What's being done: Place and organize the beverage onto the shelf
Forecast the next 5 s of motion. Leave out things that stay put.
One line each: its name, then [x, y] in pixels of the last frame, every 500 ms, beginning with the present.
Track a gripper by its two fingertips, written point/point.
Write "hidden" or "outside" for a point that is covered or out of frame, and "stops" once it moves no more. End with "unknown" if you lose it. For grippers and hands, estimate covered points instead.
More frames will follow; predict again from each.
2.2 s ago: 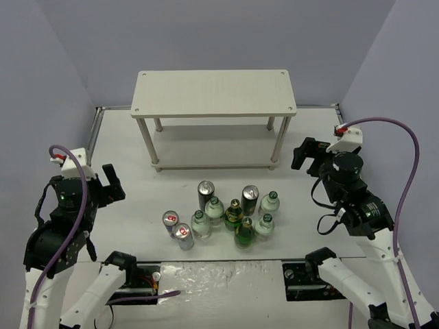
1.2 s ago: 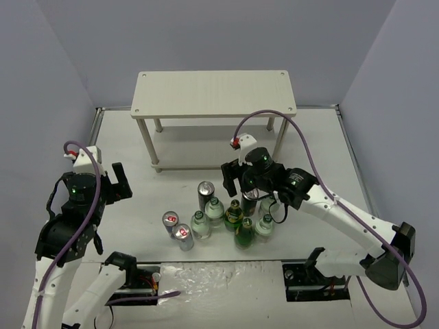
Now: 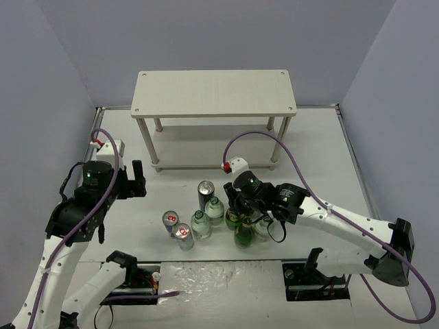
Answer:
green glass bottle: [234, 215] [239, 192] [253, 169] [255, 163] [249, 155] [216, 106] [152, 56] [156, 63] stops
left gripper: [136, 160]/[115, 162] [169, 150]/[150, 142] [246, 182]/[233, 153] [263, 175]/[252, 154] [260, 164]/[248, 147] [227, 111]/[204, 104] [161, 48]/[139, 49] [165, 53]/[144, 54] [164, 52]/[136, 53] [158, 49]/[110, 49] [141, 69]/[82, 69]
right gripper: [232, 205]/[241, 202] [238, 180]/[248, 178] [252, 155]/[263, 152] [255, 150]/[266, 147] [255, 150]/[268, 148] [272, 155]/[295, 156] [273, 157]/[295, 159] [260, 159]/[282, 160] [257, 165]/[278, 164] [254, 187]/[275, 185] [244, 217]/[265, 210]

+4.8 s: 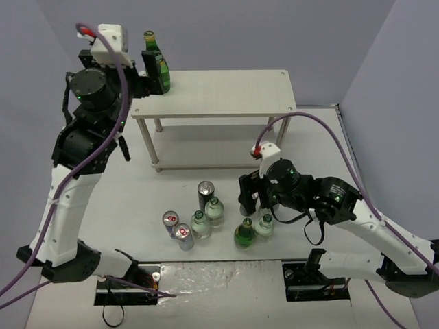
green glass bottle: [245, 233] [245, 233] [244, 232] [237, 205] [250, 161] [250, 153] [237, 139] [206, 118] [165, 97] [151, 86] [154, 82]
left gripper: [149, 52]/[86, 52] [127, 101]/[74, 103] [137, 120]/[91, 118] [190, 162]/[168, 144] [241, 172]/[228, 142] [256, 169]/[245, 143] [246, 150]/[228, 135] [216, 122]/[195, 114] [176, 89]/[154, 88] [162, 75]/[139, 77] [165, 71]/[143, 73]
right gripper: [247, 212]/[268, 206] [238, 225]/[261, 218] [241, 224]/[253, 220] [243, 198]/[254, 194] [251, 149]/[262, 146] [249, 143]/[261, 141] [249, 151]/[269, 148] [252, 154]/[275, 153] [255, 156]/[278, 155] [255, 157]/[277, 156] [251, 158]/[272, 156]

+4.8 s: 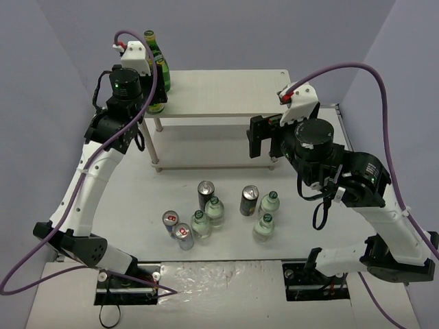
green glass bottle: [152, 84] [158, 80] stops
clear glass bottle: [200, 225] [200, 225] [200, 225] [200, 225] [200, 225] [200, 225] [200, 225] [200, 225] [200, 222] [194, 213] [185, 201]
left gripper: [163, 74]/[140, 75] [169, 69]/[146, 70] [170, 67]/[146, 69] [168, 66]/[134, 68] [146, 80]/[94, 82] [161, 132]/[116, 129] [191, 187]/[162, 179] [208, 219]/[192, 211] [204, 214]/[193, 209] [198, 205]/[187, 200] [189, 191]/[177, 186]
right gripper: [254, 157]/[276, 156] [247, 158]/[268, 156] [246, 159]/[267, 156] [245, 162]/[266, 159] [244, 175]/[264, 171] [247, 184]/[265, 180] [251, 182]/[270, 179] [253, 181]/[272, 179] [251, 179]/[270, 177] [242, 181]/[260, 169] [217, 197]/[229, 165]

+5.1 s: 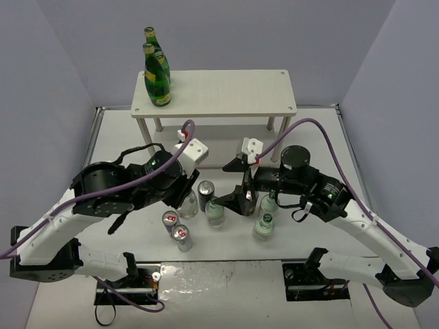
clear glass bottle: [185, 199] [209, 193] [221, 184] [235, 155] [229, 108] [212, 71] [207, 65] stops
left gripper: [189, 189]/[178, 184] [213, 183]/[202, 177] [233, 165]/[204, 133] [210, 121]/[151, 94] [196, 136]/[135, 117] [199, 178]/[152, 154] [197, 182]/[151, 158] [202, 185]/[158, 159] [227, 191]/[188, 165] [225, 200]/[206, 188] [224, 204]/[213, 198]
right gripper: [213, 201]/[223, 169] [208, 208]/[217, 173] [209, 200]/[220, 171] [220, 164]/[239, 150] [213, 113]/[237, 105] [198, 74]/[221, 68] [191, 67]/[215, 62] [193, 78]/[222, 70] [218, 104]/[245, 96] [244, 127]/[271, 113] [252, 142]/[278, 125]

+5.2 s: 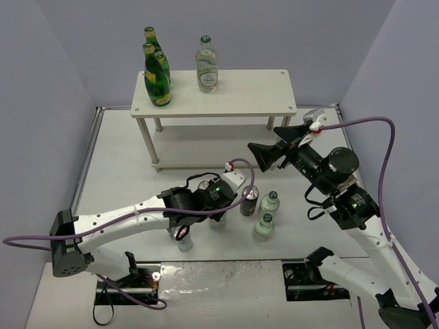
clear glass bottle: [217, 212] [205, 181] [199, 173] [198, 167] [197, 162] [202, 137] [207, 110] [212, 84] [209, 80] [205, 77] [205, 77]
left gripper: [224, 204]/[213, 199] [210, 169]/[197, 165] [204, 161]/[192, 156] [203, 155]/[191, 151] [202, 151]/[189, 146] [190, 160]/[165, 148] [179, 171]/[140, 149] [166, 180]/[114, 151] [162, 180]/[107, 151] [159, 181]/[103, 152] [163, 181]/[108, 152]
right gripper: [248, 145]/[274, 129] [232, 185]/[241, 153] [214, 187]/[221, 154] [198, 183]/[207, 151] [182, 179]/[193, 147] [187, 150]/[202, 125] [192, 121]/[212, 101] [197, 92]/[221, 78] [194, 88]/[218, 74] [190, 84]/[214, 71] [194, 91]/[220, 79]

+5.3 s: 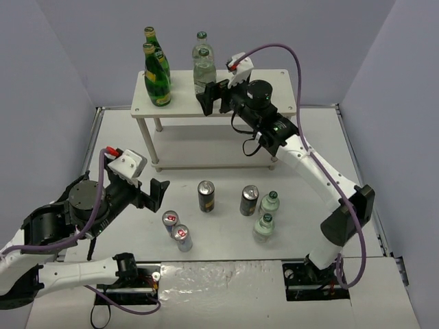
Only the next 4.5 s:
clear glass bottle: [269, 205] [269, 205] [269, 204] [270, 204] [270, 190] [254, 166] [232, 151] [222, 156] [222, 156] [246, 111]
left gripper: [165, 181]/[111, 151] [199, 186]/[159, 163] [235, 191]/[209, 176] [272, 196]/[259, 190] [279, 182]/[268, 177] [263, 155]/[252, 150] [240, 136]/[228, 131] [231, 141]/[218, 136] [242, 130]/[200, 106] [187, 124]/[127, 104]
right gripper: [197, 95]/[224, 84] [234, 113]/[258, 108] [274, 131]/[295, 133] [313, 149]/[331, 158] [321, 147]/[338, 158] [306, 150]/[325, 157] [264, 168]/[282, 159] [219, 175]/[231, 146] [207, 171]/[219, 143] [229, 120]/[251, 106]

